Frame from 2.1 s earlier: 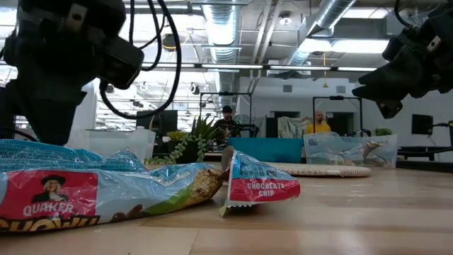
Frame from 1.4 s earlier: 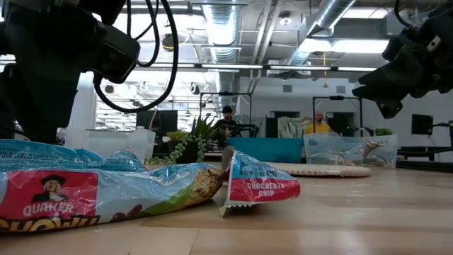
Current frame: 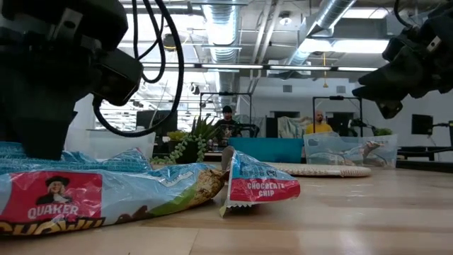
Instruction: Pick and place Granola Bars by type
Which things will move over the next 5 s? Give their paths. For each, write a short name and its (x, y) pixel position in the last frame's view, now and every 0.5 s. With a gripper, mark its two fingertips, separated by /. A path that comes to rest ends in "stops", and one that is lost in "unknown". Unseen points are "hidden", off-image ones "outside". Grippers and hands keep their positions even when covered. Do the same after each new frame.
blue and red granola bar: (48, 163) (81, 135) (143, 96) (142, 94) (128, 101) (133, 135) (119, 154) stops
robot's left gripper: (38, 180)/(44, 170) (107, 149)/(112, 142) (163, 93)/(168, 90) (148, 91)/(152, 90) (132, 96)/(136, 96) (128, 102)/(135, 101) (133, 102)/(142, 100) (159, 90)/(166, 83) (166, 70)/(174, 56) (189, 78)/(201, 59) (211, 103)/(227, 85)

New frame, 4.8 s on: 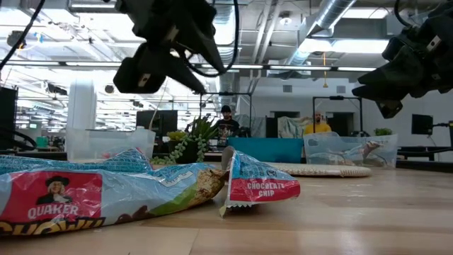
chocolate chip granola bar: (256, 180) (256, 180) (256, 180) (262, 182) (261, 181) (226, 133) (184, 84) (154, 69) (131, 69) (120, 81) (115, 98)
robot's left gripper: (206, 90)/(220, 71) (217, 119)/(238, 100) (221, 151)/(245, 133) (239, 184)/(266, 164) (256, 172)/(258, 170) (235, 123)/(236, 122) (190, 77)/(190, 77) (156, 63)/(156, 63) (138, 66)/(138, 66) (116, 77)/(116, 77) (119, 101)/(119, 101)

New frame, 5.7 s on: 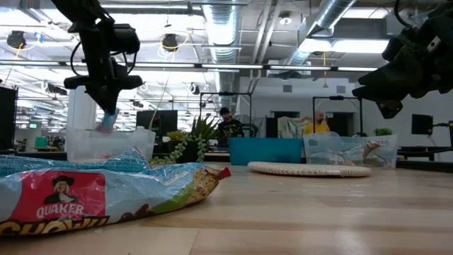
chocolate chip granola bar: (108, 122) (96, 153) stops
robot's left gripper: (111, 113)/(114, 113) (112, 114)/(120, 114) (133, 104)/(140, 100) (147, 78)/(149, 70) (140, 57)/(135, 43) (102, 31)/(78, 17) (63, 37)/(34, 14) (63, 73)/(50, 42) (65, 129)/(54, 102) (47, 166)/(22, 129) (46, 193)/(18, 165)

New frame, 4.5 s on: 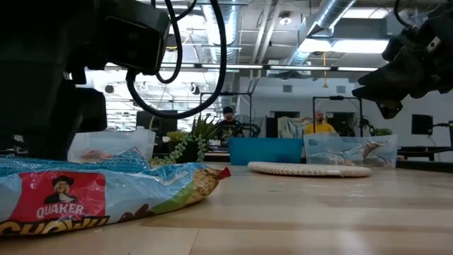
blue wrapped granola bar: (68, 174) (71, 174) (69, 173) (92, 153) (153, 106) (156, 88) (136, 84) (123, 122) (120, 148) stops
robot's left gripper: (47, 166)/(22, 129) (46, 193)/(18, 165) (34, 197)/(20, 186) (56, 185)/(54, 180) (166, 111)/(168, 107) (165, 90)/(168, 89) (140, 85)/(142, 85) (126, 89)/(129, 89) (119, 97)/(127, 96) (139, 93)/(146, 90) (149, 77)/(154, 69)

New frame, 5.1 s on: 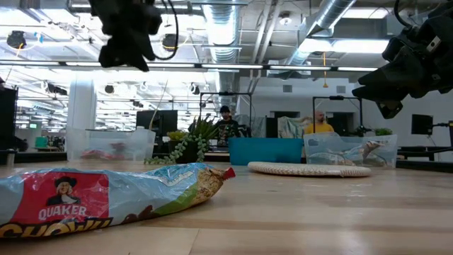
Quaker Chewy granola bar: (106, 199) (106, 199) (106, 199) (106, 199) (106, 199) (106, 199) (107, 202) (113, 199) (145, 153) (182, 83) (145, 75)
robot's left gripper: (149, 71)/(153, 62) (137, 49)/(143, 33) (126, 69)/(138, 44) (137, 118)/(153, 95) (134, 162)/(152, 141) (133, 171)/(148, 152) (117, 203)/(134, 182) (133, 197)/(142, 188) (173, 166)/(175, 164) (186, 83)/(187, 81) (145, 74)/(146, 73)

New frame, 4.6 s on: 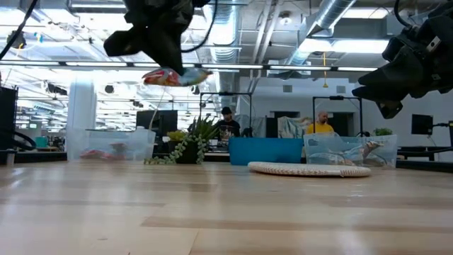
Quaker Chewy granola bar: (176, 76) (137, 74) (134, 91) (133, 119) (132, 141) stops
robot's left gripper: (179, 77)/(181, 77) (139, 74)/(140, 74) (135, 90)/(136, 90) (128, 109)/(135, 109) (139, 106)/(146, 105) (137, 84)/(144, 81) (158, 65)/(162, 56) (143, 59)/(143, 48) (125, 46)/(122, 34) (115, 47)/(109, 36) (112, 45)/(105, 34)

